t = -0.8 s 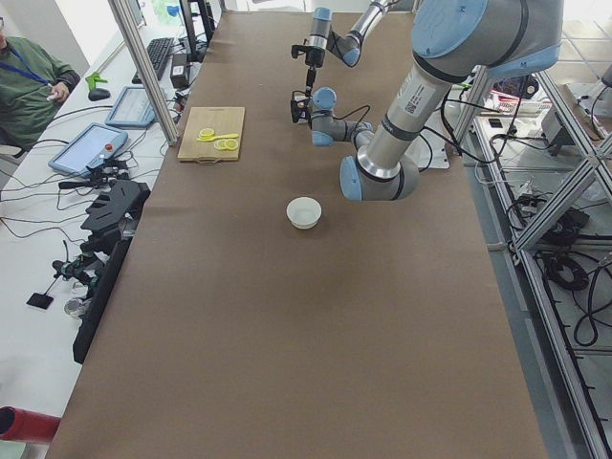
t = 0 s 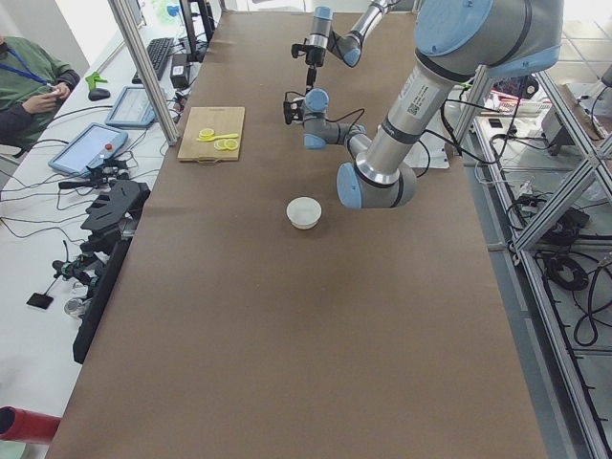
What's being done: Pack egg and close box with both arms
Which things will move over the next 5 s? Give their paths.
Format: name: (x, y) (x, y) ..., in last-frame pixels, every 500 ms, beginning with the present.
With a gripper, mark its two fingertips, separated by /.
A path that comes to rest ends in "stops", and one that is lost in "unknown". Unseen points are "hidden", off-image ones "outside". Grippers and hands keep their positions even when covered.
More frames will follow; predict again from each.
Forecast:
robot's left gripper: (302, 120)/(302, 120) (297, 126)/(297, 123) (284, 140)/(283, 122) (270, 145)/(270, 123) (255, 172)/(263, 151) (241, 241)/(254, 217) (249, 299)/(260, 269) (273, 324)/(280, 290) (279, 328)/(285, 294) (286, 331)/(291, 297) (293, 336)/(298, 301)
robot's right gripper: (305, 100)/(305, 102) (305, 94)/(307, 97) (297, 84)/(301, 84) (280, 62)/(285, 56) (278, 39)/(278, 28) (295, 14)/(292, 4) (313, 9)/outside (320, 11)/(318, 1) stops

